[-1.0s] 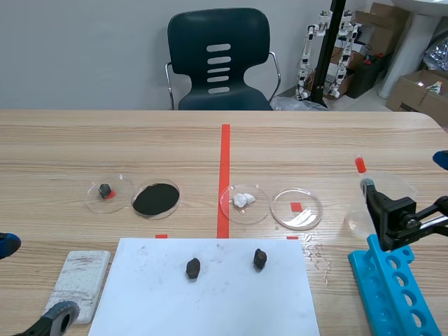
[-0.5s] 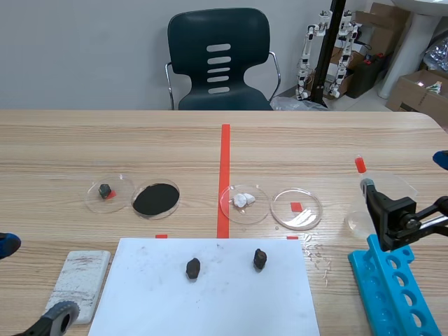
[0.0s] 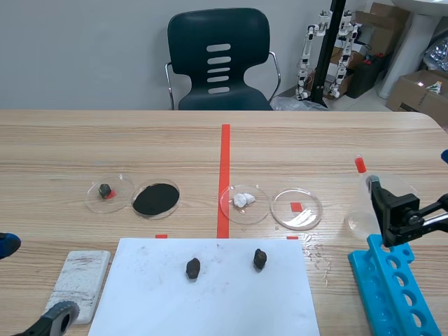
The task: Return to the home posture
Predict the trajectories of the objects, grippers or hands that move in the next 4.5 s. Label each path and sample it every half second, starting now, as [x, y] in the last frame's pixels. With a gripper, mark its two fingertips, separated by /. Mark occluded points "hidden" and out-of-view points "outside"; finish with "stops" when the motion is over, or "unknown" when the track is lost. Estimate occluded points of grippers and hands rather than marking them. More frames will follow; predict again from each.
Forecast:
robot's right gripper: [377, 178]/outside [371, 182]/[446, 163] [334, 252]/[398, 201] [352, 302]/[410, 228] [369, 319]/[421, 233] [369, 319]/[421, 233] [367, 316]/[420, 230] [368, 311]/[422, 227] stops

